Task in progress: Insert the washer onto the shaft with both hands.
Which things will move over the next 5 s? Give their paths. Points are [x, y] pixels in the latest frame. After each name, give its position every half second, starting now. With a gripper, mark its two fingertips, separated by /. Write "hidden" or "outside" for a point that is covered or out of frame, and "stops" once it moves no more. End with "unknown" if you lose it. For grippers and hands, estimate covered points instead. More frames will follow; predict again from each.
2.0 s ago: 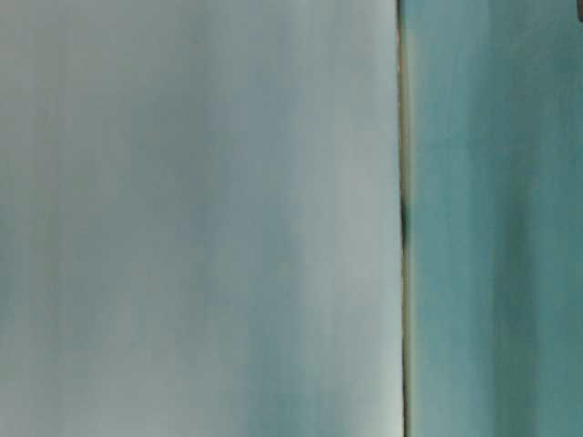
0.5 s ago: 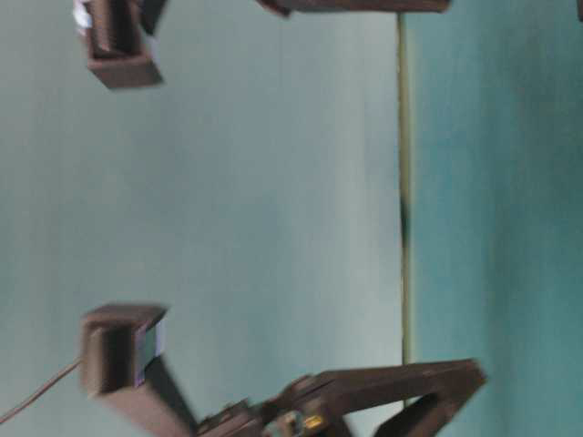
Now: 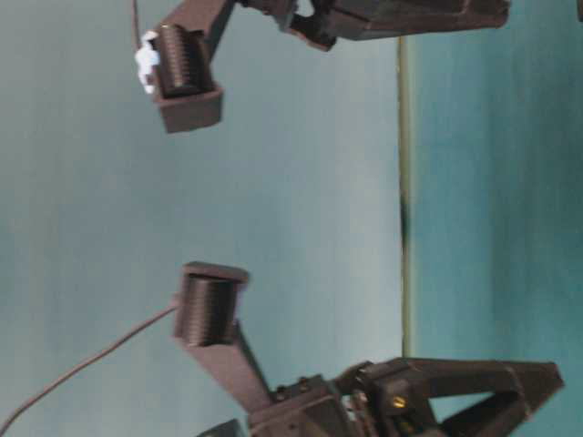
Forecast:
threaded steel shaft: [581, 13] [581, 13] [581, 13] [581, 13] [581, 13] [581, 13] [581, 13] [581, 13] [581, 16] [581, 33] [578, 46]
left gripper: [560, 379]/[554, 370] [571, 377]/[565, 368] [581, 393]/[553, 368] [581, 389]/[562, 366] [581, 385]/[571, 363] [581, 382]/[578, 361] [581, 382]/[579, 362] [581, 379]/[581, 363] [581, 369]/[581, 364] [581, 366]/[581, 361] [580, 366]/[576, 361]
right gripper: [507, 11]/[502, 18] [529, 3]/[525, 9] [533, 0]/[520, 29] [551, 0]/[540, 27] [569, 0]/[559, 24] [581, 0]/[575, 22] [581, 0]/[576, 23] [581, 0]/[578, 22] [581, 0]/[581, 17] [581, 2]/[581, 19] [581, 4]/[578, 22]

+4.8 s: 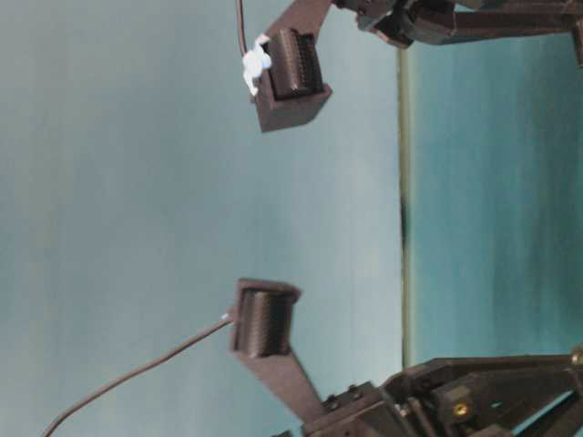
threaded steel shaft: [580, 42] [576, 51] [504, 84] [446, 125] [412, 164] [394, 183] [388, 186] [397, 183] [405, 179] [408, 178] [402, 181]
silver ring washer: [579, 355] [573, 360] [490, 335] [406, 307] [345, 280] [337, 252] [359, 242] [374, 227] [390, 211] [400, 196] [401, 182]
left gripper: [581, 364]/[581, 360] [575, 368]/[569, 363] [498, 344]/[491, 339] [415, 313]/[410, 311] [351, 280]/[349, 283] [343, 251]/[343, 256] [365, 240]/[365, 245] [380, 223]/[380, 229] [395, 207]/[395, 213] [405, 191]/[405, 197] [407, 175]/[407, 182]
right gripper: [581, 4]/[581, 21] [580, 5]/[574, 23] [519, 47]/[510, 53] [469, 95]/[458, 94] [439, 138]/[426, 134] [420, 161]/[408, 156] [413, 166]/[401, 160] [422, 163]/[409, 158] [431, 159]/[418, 155] [435, 159]/[422, 154] [430, 162]/[417, 156]

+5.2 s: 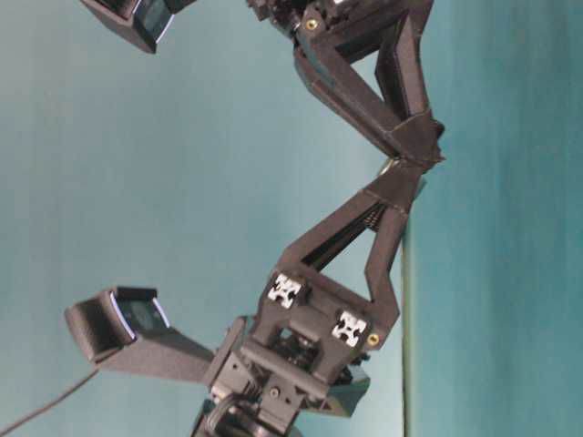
threaded steel shaft: [400, 182] [401, 180] [403, 181] [408, 183] [416, 179] [421, 177] [421, 176] [425, 175] [428, 174] stops
silver ring washer: [402, 176] [404, 173] [408, 174] [413, 176] [420, 172] [425, 170] [426, 170] [429, 169] [432, 168] stops
left gripper: [407, 168]/[407, 176] [410, 166]/[409, 173] [403, 200]/[400, 203] [395, 264]/[388, 261] [407, 334]/[396, 329] [419, 345]/[405, 338] [421, 346]/[406, 339] stops
right gripper: [428, 164]/[415, 157] [430, 163]/[417, 156] [432, 162]/[419, 156] [434, 162]/[421, 156] [442, 159]/[429, 153] [446, 157]/[434, 151] [447, 156]/[434, 151] [450, 155]/[437, 150] [452, 154]/[440, 149] stops

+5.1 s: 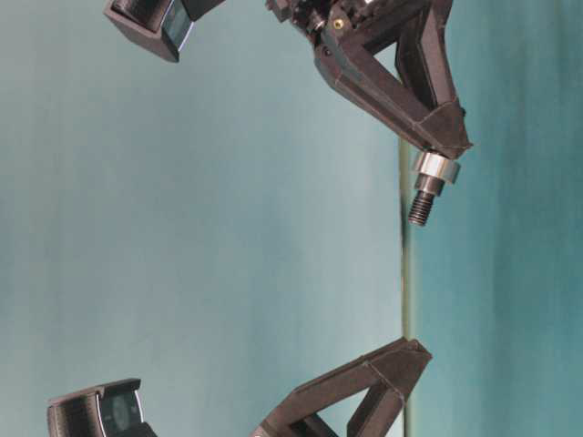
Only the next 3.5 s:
threaded steel shaft: [432, 174] [433, 174] [433, 174] [433, 174] [435, 173] [440, 171] [445, 168] [445, 168]
silver ring washer: [436, 168] [437, 168] [437, 168] [437, 168] [439, 167] [443, 164] [449, 161] [449, 161]
left gripper: [424, 350]/[408, 341] [424, 350]/[408, 341] [428, 353]/[411, 343] [433, 357]/[413, 344] [439, 362]/[417, 348] [446, 369]/[423, 354] [449, 374]/[425, 359] [449, 374]/[425, 359]
right gripper: [456, 153]/[444, 148] [457, 153]/[445, 148] [457, 153]/[445, 148] [457, 153]/[445, 148] [459, 152]/[446, 147] [462, 149]/[450, 145] [468, 146]/[455, 142] [468, 146]/[455, 142]

